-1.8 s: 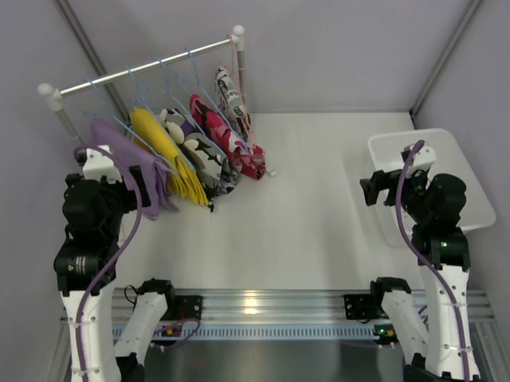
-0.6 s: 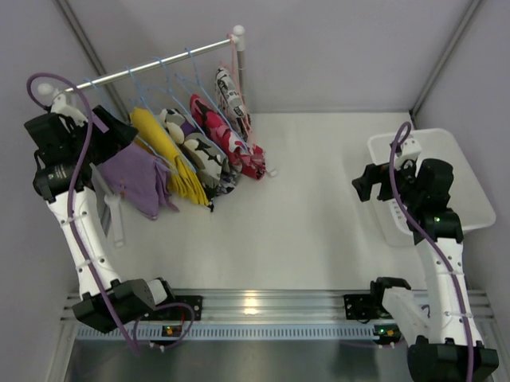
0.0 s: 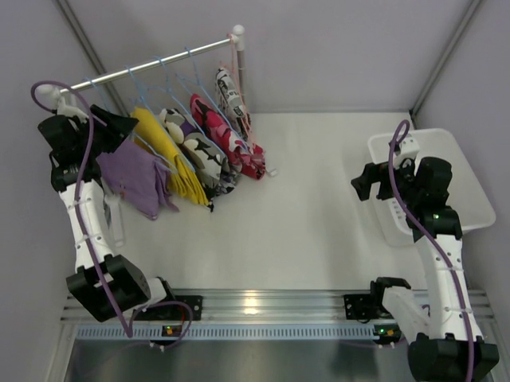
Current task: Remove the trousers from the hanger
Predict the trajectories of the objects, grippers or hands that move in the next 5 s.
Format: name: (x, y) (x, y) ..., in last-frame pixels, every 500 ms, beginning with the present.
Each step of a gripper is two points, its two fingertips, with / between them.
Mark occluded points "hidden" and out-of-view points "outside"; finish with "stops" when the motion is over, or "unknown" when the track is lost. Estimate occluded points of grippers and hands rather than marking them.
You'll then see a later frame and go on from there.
purple trousers: (134, 167) (134, 167) (134, 167) (133, 168) (138, 177) (156, 193) (185, 219) (210, 230) (212, 224) (172, 191) (143, 160)
blue wire hanger: (126, 132) (126, 132) (126, 132) (124, 134) (132, 154) (147, 182) (170, 215) (175, 216) (163, 198) (127, 166) (98, 134)
robot's left gripper: (129, 130)/(137, 120) (131, 128)/(135, 121) (140, 123)/(143, 116) (141, 121)/(141, 121) (132, 116)/(132, 116) (171, 167)/(171, 167) (195, 211)/(195, 211) (210, 250)/(210, 250) (171, 182)/(171, 182) (119, 137)/(119, 137) (126, 108)/(126, 108)

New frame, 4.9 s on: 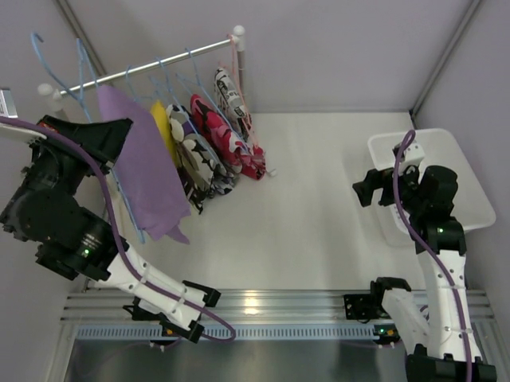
purple trousers: (147, 163) (118, 141) (87, 146) (57, 172) (55, 178) (114, 193) (180, 206) (238, 221) (262, 186) (285, 178) (307, 170)
blue wire hanger: (101, 137) (79, 115) (52, 116) (20, 144) (17, 157) (78, 143) (177, 146) (253, 153) (278, 133) (300, 122) (321, 109)
robot's left gripper: (125, 116)/(125, 116) (94, 69)/(94, 69) (62, 72)/(62, 72) outside (1, 107)/(1, 107) (99, 119)/(99, 119) (202, 157)/(202, 157) (262, 164)/(262, 164) (299, 140)/(299, 140) (333, 114)/(333, 114) (344, 101)/(344, 101)
robot's right gripper: (355, 184)/(383, 176) (354, 184)/(383, 176) (354, 184)/(383, 176) (353, 182)/(381, 175) (353, 177)/(381, 170) (353, 177)/(381, 170) (353, 178)/(382, 173) (355, 178)/(383, 173) (356, 182)/(386, 176) (350, 197)/(378, 181) (343, 224)/(366, 202)

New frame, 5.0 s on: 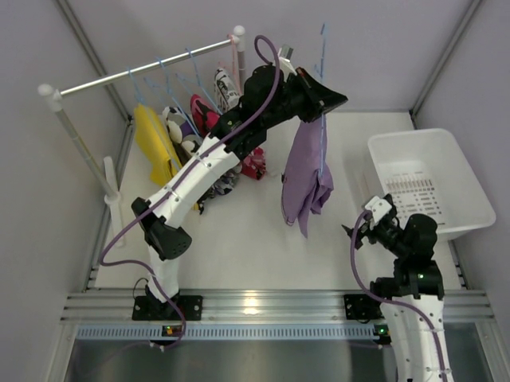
purple trousers: (308, 169) (313, 171) (314, 171) (315, 173) (316, 174) (321, 184) (332, 180) (376, 129) (426, 133) (442, 156) (423, 171)
blue wire hanger: (322, 107) (325, 104) (327, 101) (325, 103) (324, 105) (326, 123) (324, 141) (312, 156) (303, 162) (295, 159) (284, 151)
robot's left gripper: (345, 98)/(345, 98) (354, 89)/(354, 89) (354, 88)/(354, 88) (351, 86)/(351, 86) (350, 93)/(350, 93) (350, 103)/(350, 103) (343, 136)/(343, 136) (324, 161)/(324, 161) (314, 167)/(314, 167) (310, 164)/(310, 164) (304, 158)/(304, 158)
robot's right gripper: (342, 224)/(365, 201) (331, 226)/(350, 200) (310, 211)/(331, 186) (309, 191)/(337, 170) (315, 179)/(343, 160) (331, 157)/(335, 155) (346, 135)/(346, 134) (421, 62)/(422, 62) outside (474, 115)/(475, 115) (411, 147)/(446, 149)

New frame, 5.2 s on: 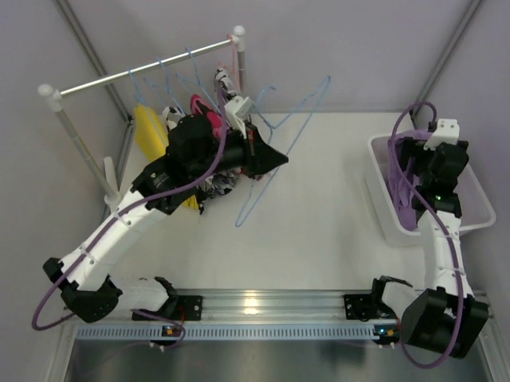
blue wire hanger: (279, 148) (193, 157) (145, 182) (129, 167) (108, 135) (104, 131) (111, 133) (116, 136) (110, 137) (112, 137) (116, 134)
robot's left gripper: (287, 157)/(287, 157) (208, 157)/(208, 157) (159, 183)/(159, 183) (149, 154)/(149, 154) (124, 129)/(124, 129) (116, 128)/(116, 128) (120, 141)/(122, 139) (94, 138)/(122, 123) (119, 129)/(138, 119) (144, 128)/(163, 119) (157, 119)/(169, 112)
robot's right gripper: (409, 152)/(444, 155) (420, 123)/(460, 126) (400, 123)/(437, 123) (398, 122)/(435, 122) (392, 126)/(428, 125) (388, 129)/(424, 127) (384, 134)/(419, 132) (385, 135)/(420, 132) (384, 136)/(419, 133) (383, 138)/(417, 136) (381, 141)/(415, 139)

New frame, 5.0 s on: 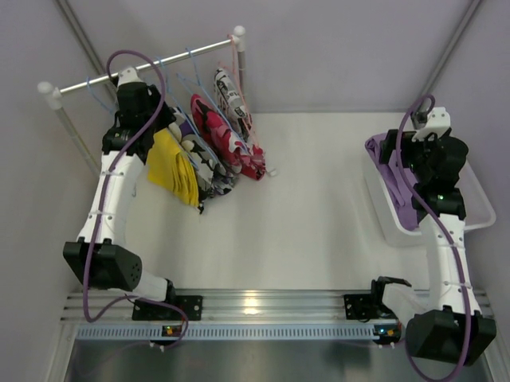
yellow trousers: (167, 158) (165, 155) (167, 155) (176, 178) (186, 206) (194, 238) (220, 240) (262, 208) (306, 167) (297, 150) (311, 152)
blue wire hanger: (159, 126) (155, 126) (151, 129) (156, 151) (164, 183) (172, 221) (199, 208) (254, 178) (301, 142) (300, 127) (306, 127)
robot's left gripper: (158, 118)/(170, 112) (162, 118)/(162, 118) (154, 118)/(154, 118) (166, 143)/(166, 143) (173, 174)/(173, 174) (186, 214)/(186, 214) (210, 199)/(210, 199) (270, 174)/(270, 174) (308, 135)/(308, 135) (308, 117)/(308, 117) (317, 121)/(317, 121)
robot's right gripper: (381, 142)/(415, 140) (381, 142)/(415, 141) (381, 143)/(415, 141) (383, 143)/(417, 141) (387, 149)/(424, 146) (389, 156)/(427, 154) (392, 158)/(429, 157) (385, 163)/(422, 160) (357, 178)/(386, 162) (313, 204)/(333, 177) (300, 178)/(315, 165)

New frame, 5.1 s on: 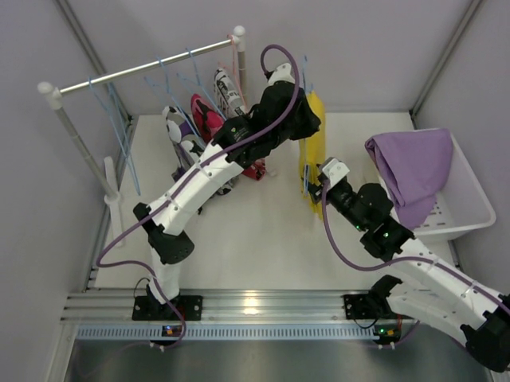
yellow trousers: (313, 152) (310, 149) (309, 146) (315, 141) (322, 150) (347, 132) (410, 124) (465, 160) (444, 151) (426, 150) (424, 150)
blue wire hanger: (307, 127) (308, 125) (308, 123) (308, 122) (308, 128) (307, 136) (299, 147) (292, 141) (288, 144) (271, 147) (238, 151)
robot's left gripper: (318, 121)/(318, 121) (322, 120)/(322, 120) (325, 117)/(325, 117) (323, 116)/(323, 116) (315, 122)/(315, 122) (309, 136)/(309, 136) (303, 146)/(303, 146) (296, 137)/(296, 137) (293, 138)/(293, 138) (282, 150)/(282, 150) (212, 150)/(212, 150)
robot's right gripper: (302, 177)/(315, 165) (312, 166)/(325, 158) (319, 151)/(322, 149) (326, 143)/(328, 143) (334, 131)/(335, 130) (356, 103)/(358, 102) (448, 80)/(451, 80) outside (439, 133)/(441, 133) (412, 140)/(446, 144) (422, 95)/(463, 98)

